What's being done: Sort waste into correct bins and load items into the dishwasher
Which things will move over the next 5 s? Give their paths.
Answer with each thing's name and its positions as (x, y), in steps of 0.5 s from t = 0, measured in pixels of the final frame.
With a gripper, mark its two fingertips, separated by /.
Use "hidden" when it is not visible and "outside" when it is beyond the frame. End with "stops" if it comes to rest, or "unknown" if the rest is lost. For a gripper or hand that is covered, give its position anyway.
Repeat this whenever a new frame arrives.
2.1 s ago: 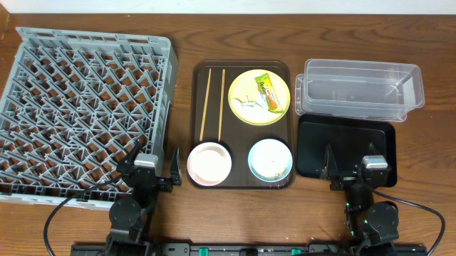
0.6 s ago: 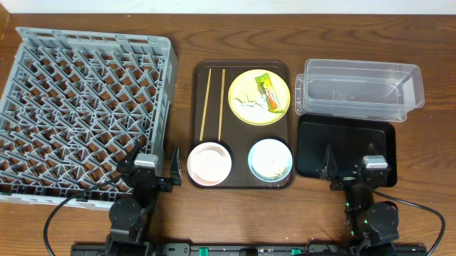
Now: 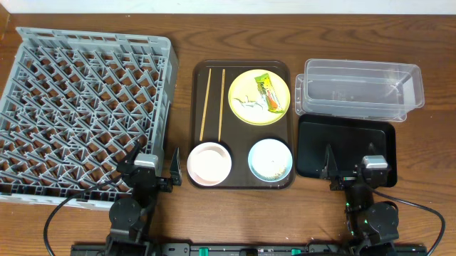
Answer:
crumpled white napkin: (250, 105) (250, 105) (250, 105) (250, 105) (250, 105) (250, 105) (250, 105) (262, 79) (295, 77) (328, 97) (328, 97)
left gripper: (138, 142)/(177, 147) (138, 142)/(177, 147) (140, 140)/(179, 147) (149, 136)/(187, 147) (187, 123)/(184, 139) (190, 113)/(186, 132) stops
right gripper: (328, 144)/(371, 143) (328, 144)/(371, 143) (325, 148)/(366, 141) (311, 160)/(347, 137) (291, 117)/(291, 107) (256, 110)/(253, 98) (247, 112)/(245, 103) (265, 90)/(263, 84) (287, 79)/(284, 69) (294, 86)/(294, 72) (261, 97)/(269, 94)

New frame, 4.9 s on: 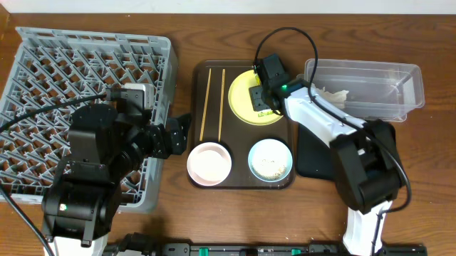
yellow-green snack wrapper: (264, 95) (269, 87) (335, 77) (331, 89) hidden hidden (332, 85) (332, 85) (332, 85) hidden hidden
white cup: (209, 163) (209, 163) (209, 163) (209, 163) (210, 163) (210, 162) (211, 162) (226, 128) (239, 113) (229, 126) (222, 132)
left gripper: (191, 114)/(187, 132) (191, 114)/(187, 132) (191, 114)/(187, 132) (191, 114)/(187, 132) (187, 116)/(184, 135) (168, 130)/(171, 151) (149, 143)/(157, 167) (175, 135)/(178, 154) (206, 128)/(202, 137) (218, 138)/(213, 132) (223, 140)/(217, 129)
right gripper: (259, 99)/(269, 96) (266, 90)/(272, 88) (330, 80)/(334, 75) (314, 89)/(316, 77) (270, 114)/(272, 105) (246, 134)/(250, 130) (221, 154)/(228, 156) (235, 124)/(241, 130) (249, 105)/(253, 108) (241, 111)/(244, 107) (236, 114)/(239, 106)

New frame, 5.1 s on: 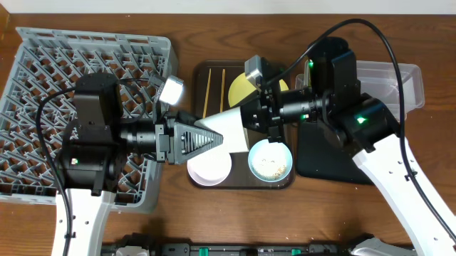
white cup: (222, 132) (221, 129) (224, 124) hidden hidden hidden (131, 182) stops
left gripper: (223, 139)/(217, 128) (224, 138)/(218, 127) (224, 132)/(219, 122) (191, 144)/(186, 143) (157, 156)/(154, 165) (132, 164)/(129, 183) (146, 157)/(137, 181) (165, 140)/(166, 160) (180, 149)/(176, 163) stops
right gripper: (235, 114)/(238, 106) (234, 112)/(237, 104) (241, 103)/(248, 87) (244, 114)/(248, 102) (248, 124)/(248, 116) (251, 132)/(249, 127) (253, 134)/(251, 128) (259, 137)/(256, 127) (253, 138)/(255, 129) (248, 148)/(254, 140) (248, 163)/(256, 160)

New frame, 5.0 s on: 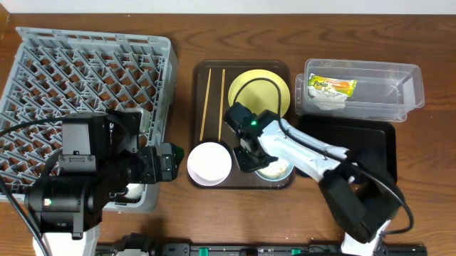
light blue bowl: (271, 160) (268, 150) (302, 137) (322, 133) (326, 131) (327, 133) (326, 138) (323, 137) (280, 138) (263, 147) (261, 155)
rice food scraps: (271, 164) (269, 154) (304, 143) (327, 150) (333, 159) (333, 160) (333, 160) (333, 160) (333, 151) stops
right gripper: (248, 163)/(256, 160) (246, 153)/(252, 151) (286, 134)/(290, 130) (312, 129)/(316, 128) (321, 129)/(324, 133) (321, 130)/(325, 134) (318, 134)/(323, 137) (314, 134)/(318, 137) (269, 151)/(273, 146) (249, 166)/(255, 159) (258, 162)/(276, 151)

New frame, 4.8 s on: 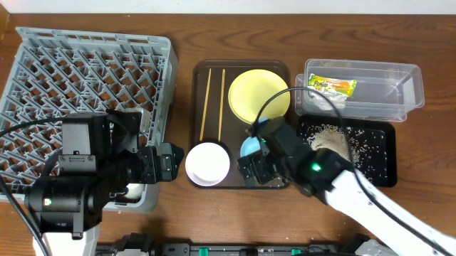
wooden chopstick: (205, 105) (205, 105) (205, 105) (205, 105) (205, 105) (205, 105) (205, 105) (205, 105) (205, 105) (200, 104) (191, 103)
left gripper: (183, 150)/(179, 164) (183, 150)/(179, 164) (183, 150)/(179, 164) (183, 150)/(179, 164) (183, 150)/(179, 164) (183, 150)/(179, 164) (182, 126)/(178, 142) (190, 105)/(195, 114) (199, 103)/(208, 104) (197, 105)/(202, 105) (188, 104)/(193, 105)
right gripper: (243, 173)/(253, 163) (280, 145)/(309, 133) (328, 139)/(366, 135) (337, 143)/(379, 142) stops

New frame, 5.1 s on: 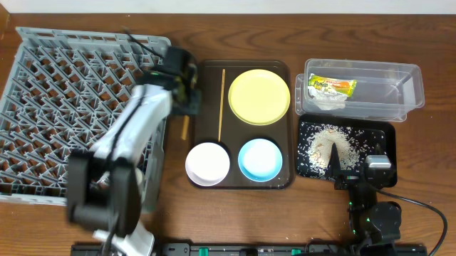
wooden chopstick: (189, 102) (149, 98) hidden hidden hidden hidden hidden hidden hidden hidden hidden
wooden chopstick: (222, 105) (222, 105) (222, 105) (222, 105) (222, 105) (204, 109) (168, 109) (152, 118) (152, 125) stops
left gripper: (187, 104)/(191, 105) (147, 101)/(151, 102) (154, 104)/(164, 105) (209, 107)/(219, 109) (217, 111)/(222, 112) (201, 112)/(206, 113) (166, 110)/(170, 111) (150, 115)/(156, 116) (178, 114)/(187, 121) (222, 140)/(232, 144) (236, 151)/(247, 156)

